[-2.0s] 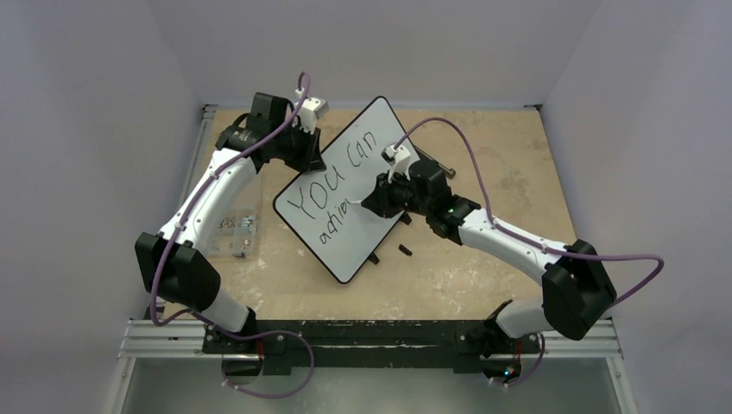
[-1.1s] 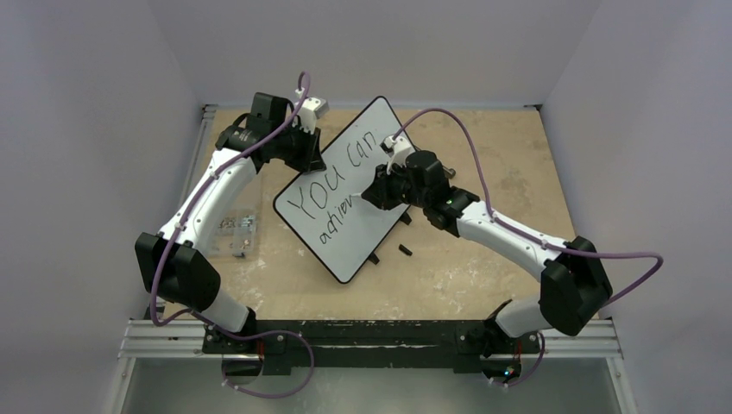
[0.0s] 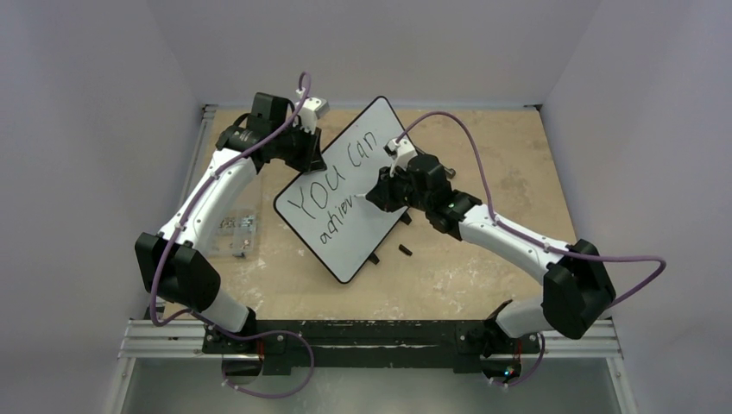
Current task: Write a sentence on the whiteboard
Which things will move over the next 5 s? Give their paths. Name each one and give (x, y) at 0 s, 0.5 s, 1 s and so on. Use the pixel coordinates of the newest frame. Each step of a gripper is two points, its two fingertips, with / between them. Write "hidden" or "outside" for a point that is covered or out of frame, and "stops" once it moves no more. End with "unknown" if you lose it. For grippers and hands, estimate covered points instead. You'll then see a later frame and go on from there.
white marker pen: (371, 198) (375, 194) (377, 193) (374, 193) (374, 198) (376, 198) (381, 189) (389, 179) (394, 176) (390, 176) (389, 181)
robot's right gripper: (368, 196)/(369, 195) (373, 193)/(373, 193) (373, 190)/(374, 190) (371, 192)/(371, 192) (368, 195)/(369, 194) (374, 200)/(375, 199) (378, 190)/(379, 190) (386, 177)/(387, 177) (392, 174)/(393, 173) (387, 175)/(388, 175) (385, 180)/(386, 179)

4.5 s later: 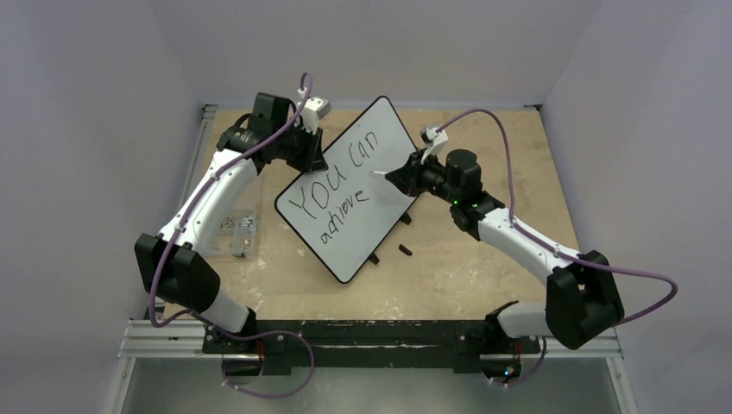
robot's right gripper: (387, 175)/(388, 174) (385, 180)/(386, 180) (386, 185)/(387, 184) (391, 193)/(392, 193) (387, 178)/(388, 178) (388, 173)/(389, 172) (393, 181)/(394, 181) (391, 175)/(392, 174) (390, 165)/(390, 165) (396, 175)/(397, 175) (397, 178)/(398, 178)

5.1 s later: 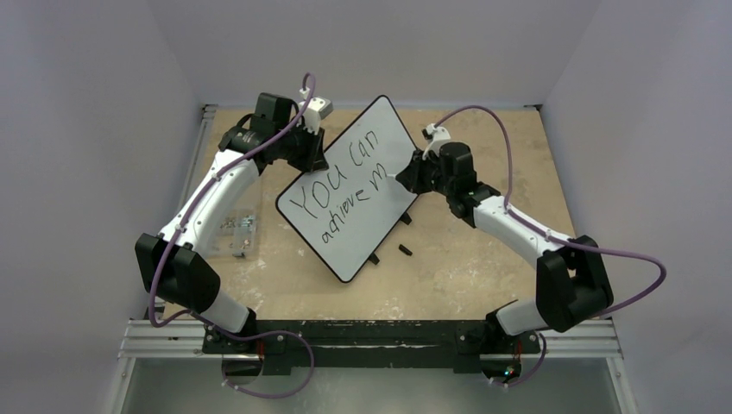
white marker pen: (401, 180) (401, 170) (402, 165) (404, 170) (406, 170) (404, 167) (402, 165) (403, 162) (406, 159) (403, 152) (407, 161)
robot's right gripper: (398, 176)/(399, 176) (399, 159)/(401, 159) (398, 161)/(399, 161) (399, 169)/(400, 169) (402, 165)/(403, 165) (400, 158)/(401, 158) (397, 160)/(398, 160) (399, 159)/(400, 159) (402, 156)/(403, 156) (399, 148)/(400, 148) (403, 158)/(404, 158)

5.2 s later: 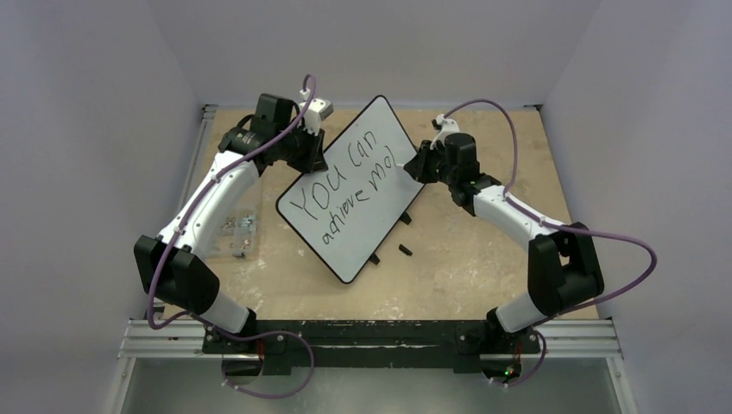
white marker pen: (409, 169) (408, 163) (406, 150) (410, 147) (413, 150) (414, 153) (415, 157) (416, 150) (415, 149) (414, 157) (415, 160)
robot's right gripper: (405, 166)/(406, 166) (403, 159)/(404, 159) (400, 145)/(401, 145) (404, 144)/(405, 144) (411, 150)/(412, 150) (409, 156)/(410, 156) (410, 155)/(411, 155) (412, 146)/(413, 147) (411, 145)/(412, 145) (410, 153)/(411, 153) (411, 158)/(412, 158)

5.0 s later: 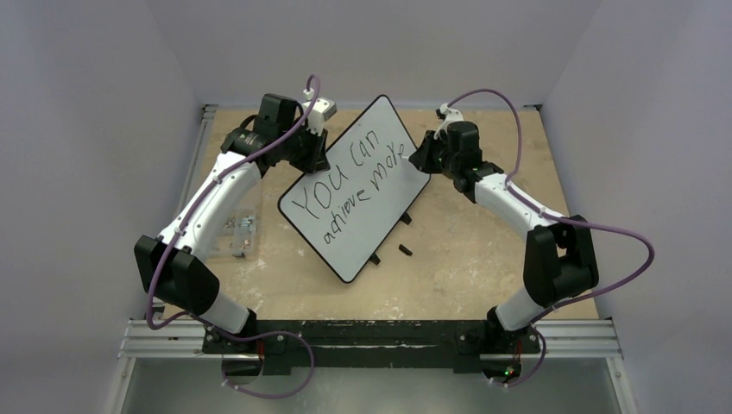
white marker pen: (415, 160) (419, 162) (423, 157) (427, 153) (433, 159) (437, 162) stops
robot's left gripper: (324, 165)/(326, 166) (325, 164)/(327, 165) (325, 164)/(327, 165) (326, 164)/(328, 165) (327, 163)/(329, 164) (326, 166)/(328, 167) (324, 168)/(326, 169) (313, 176)/(320, 179) (310, 182)/(318, 188) (307, 181)/(317, 188) (303, 181)/(315, 189)
robot's right gripper: (411, 158)/(412, 158) (415, 159)/(416, 159) (416, 148)/(417, 148) (425, 146)/(426, 146) (432, 157)/(433, 157) (433, 159)/(434, 159) stops

